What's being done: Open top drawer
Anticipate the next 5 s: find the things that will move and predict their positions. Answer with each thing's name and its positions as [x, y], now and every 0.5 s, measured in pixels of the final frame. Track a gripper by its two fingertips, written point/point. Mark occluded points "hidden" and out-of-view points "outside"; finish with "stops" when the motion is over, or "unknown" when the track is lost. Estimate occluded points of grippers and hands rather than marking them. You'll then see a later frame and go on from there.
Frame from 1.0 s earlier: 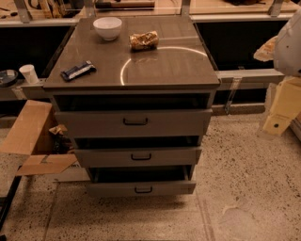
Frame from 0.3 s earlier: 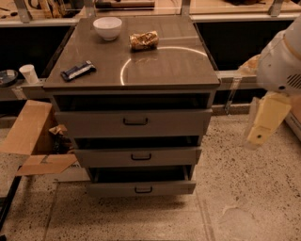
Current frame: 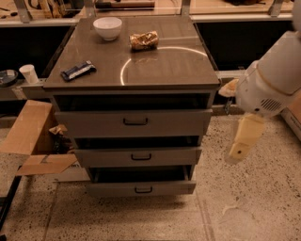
robot gripper with yellow fingers: [232, 161]/[219, 92] [212, 174]/[200, 113] [209, 172]/[199, 113] [202, 165]/[192, 110] [194, 157]/[186, 107] [188, 151]/[181, 104] [184, 147]/[179, 103] [178, 143]/[175, 106] [175, 136]/[174, 112] [174, 133]/[173, 114] [177, 145]/[172, 102]

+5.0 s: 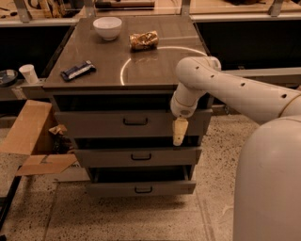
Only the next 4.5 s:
robot gripper with yellow fingers: [177, 145]/[172, 102] [178, 146]/[173, 102] [179, 146]/[174, 103] [178, 144]/[174, 104] [176, 137]/[174, 108] [180, 143]/[174, 103] [181, 145]/[174, 102] [186, 143]/[178, 100] [198, 145]/[186, 98] [207, 151]/[193, 104]

